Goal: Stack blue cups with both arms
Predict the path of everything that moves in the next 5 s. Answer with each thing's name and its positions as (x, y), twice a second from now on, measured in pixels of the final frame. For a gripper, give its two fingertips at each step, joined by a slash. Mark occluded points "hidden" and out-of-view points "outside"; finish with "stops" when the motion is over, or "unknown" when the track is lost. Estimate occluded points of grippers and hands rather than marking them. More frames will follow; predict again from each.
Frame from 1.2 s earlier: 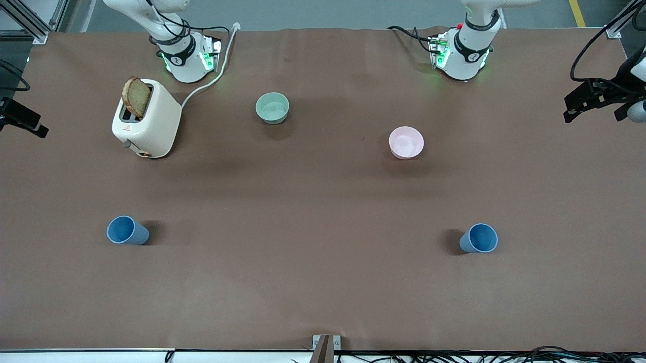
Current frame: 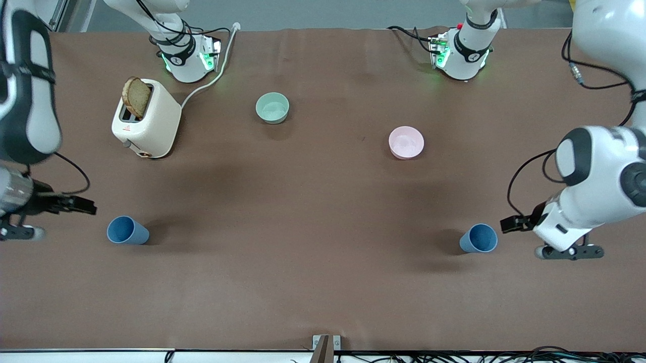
blue cup: (127, 231) (127, 231) (127, 231) (124, 232) (121, 220) (206, 197) (258, 187) (291, 181) (325, 175) (333, 175) (333, 178)
blue cup: (479, 239) (479, 239) (473, 237) (386, 213) (337, 194) (331, 191) stops
robot's left gripper: (505, 230)/(538, 229) (487, 238)/(503, 237) (490, 241)/(492, 241) (398, 212)/(400, 212) (340, 188)/(341, 187) (339, 202)/(355, 196) (450, 204)/(485, 191) (532, 146)/(578, 139) (551, 115)/(596, 114) (543, 113)/(587, 112) (543, 112)/(587, 111)
robot's right gripper: (58, 210)/(92, 211) (87, 228)/(117, 226) (110, 231)/(124, 230) (112, 234)/(113, 234) (95, 222)/(97, 222) (192, 202)/(193, 202) (287, 160)/(288, 161) (313, 173)/(314, 173) (320, 173)/(321, 173) stops

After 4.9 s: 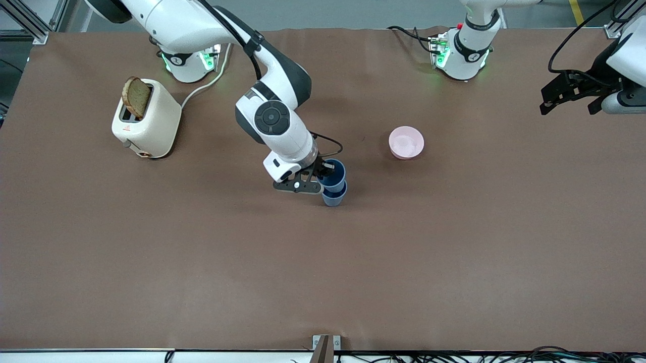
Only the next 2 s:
robot's right gripper: (320, 176)/(322, 176) (313, 178)/(325, 178) (258, 185)/(290, 191) (97, 171)/(132, 186) (15, 129)/(56, 136)

